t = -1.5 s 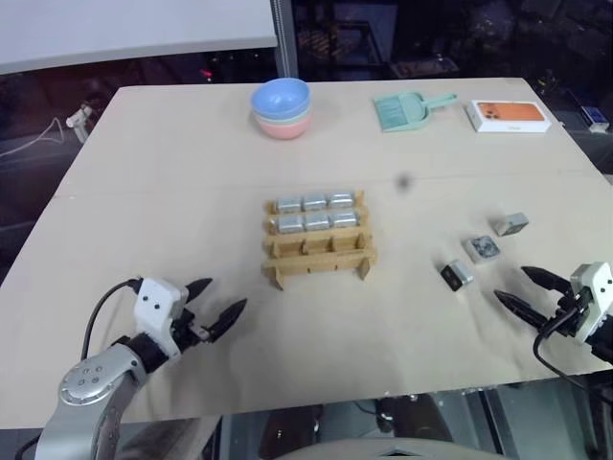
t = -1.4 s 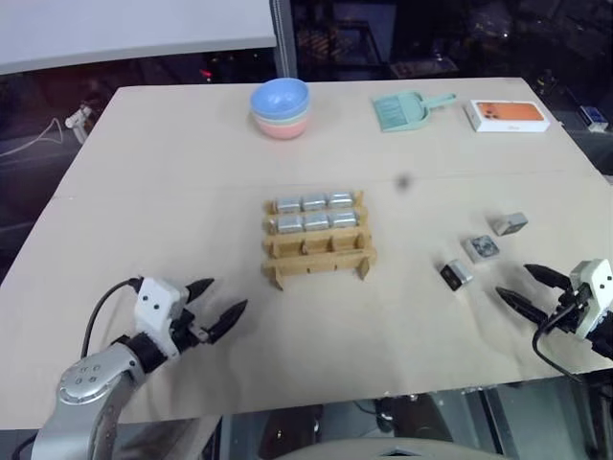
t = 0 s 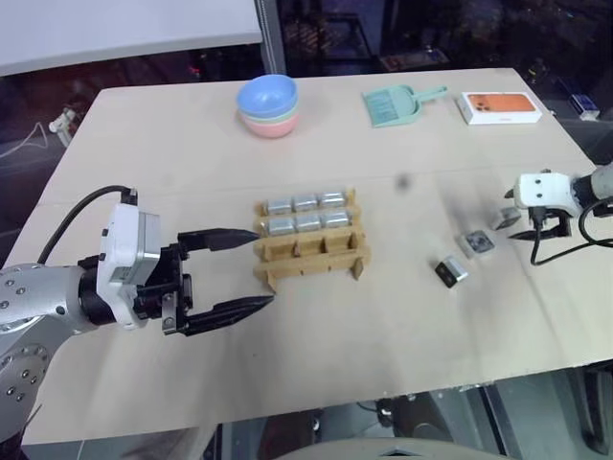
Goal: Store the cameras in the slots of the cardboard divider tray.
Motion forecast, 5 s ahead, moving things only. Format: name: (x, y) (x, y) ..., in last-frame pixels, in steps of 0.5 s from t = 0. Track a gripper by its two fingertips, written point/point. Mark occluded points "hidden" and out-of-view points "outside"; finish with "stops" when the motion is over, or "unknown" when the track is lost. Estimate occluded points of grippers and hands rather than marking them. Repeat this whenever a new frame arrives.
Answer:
small grey camera: (505, 218) (502, 217) (469, 202) (355, 192) (265, 210) (265, 233) (268, 245) (273, 245) (285, 249) stops
left gripper: (261, 236)/(275, 297) (257, 235)/(272, 296) (252, 233)/(269, 293) (217, 227)/(235, 282) (172, 220)/(192, 271) (168, 229)/(186, 279) (164, 235)/(183, 284) (164, 239)/(182, 287) (168, 242)/(184, 290) (210, 230)/(221, 278) (215, 224)/(225, 273)
right gripper: (504, 196)/(507, 238) (499, 204)/(501, 233) (467, 194)/(464, 213) (355, 182)/(345, 203) (266, 199)/(251, 219) (268, 221)/(252, 242) (270, 234)/(256, 254) (269, 232)/(260, 252) (314, 181)/(310, 227) (455, 208)/(448, 247) (487, 225)/(473, 249)

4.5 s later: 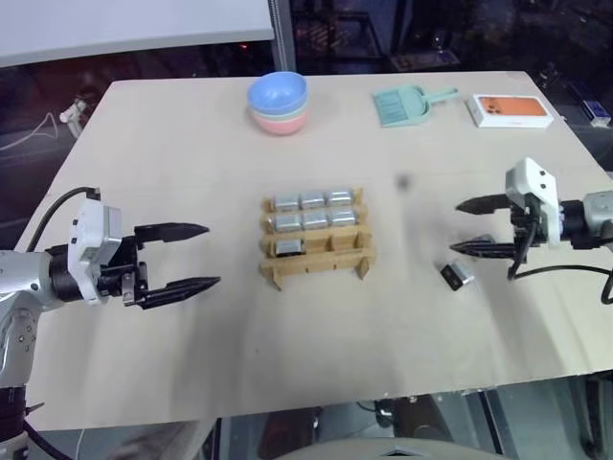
small grey patterned camera: (481, 246) (480, 246) (482, 246) (487, 246) (487, 241) (458, 211) (358, 189) (331, 210) (330, 214) (332, 218) (325, 230)
left gripper: (210, 230)/(221, 278) (215, 224)/(225, 273) (215, 223)/(224, 271) (219, 219)/(228, 267) (221, 215)/(230, 263) (237, 210)/(248, 255) (300, 183)/(321, 213) (322, 187)/(344, 203) (332, 196)/(338, 202) (333, 199)/(341, 208) (325, 212)/(335, 227)
right gripper: (455, 208)/(448, 247) (487, 225)/(473, 249) (485, 237)/(468, 249) (492, 237)/(472, 251) (491, 235)/(471, 250) (461, 206)/(446, 223) (358, 173)/(350, 205) (330, 188)/(329, 224) (329, 187)/(329, 229) (353, 180)/(351, 236) (458, 216)/(448, 258)

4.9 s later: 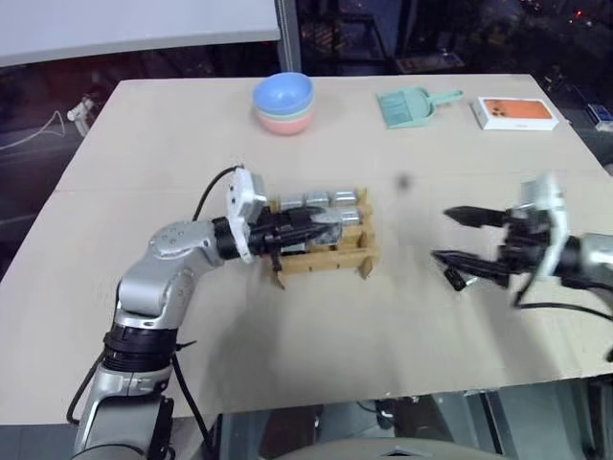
small grey patterned camera: (327, 228) (321, 236) (319, 238) (321, 240) (323, 243) stops
small silver and black camera: (461, 276) (464, 278) (462, 277) (462, 277) (462, 277) (458, 275) (458, 275) (458, 273) (440, 257) (378, 231) (355, 237)
left gripper: (327, 210)/(337, 225) (320, 219)/(329, 235) (319, 220)/(327, 236) (319, 215)/(329, 241) (320, 209)/(332, 246) (302, 208)/(310, 253) (271, 215)/(274, 265) (249, 217)/(251, 270) (239, 211)/(243, 264) stops
right gripper: (443, 212)/(430, 253) (518, 234)/(519, 279) (548, 248)/(545, 298) (545, 249)/(542, 300) (543, 250)/(540, 302) (529, 242)/(520, 291) (489, 254)/(469, 287) (464, 259)/(438, 280) (443, 245)/(426, 258) (371, 219)/(363, 240) (347, 225)/(348, 247)

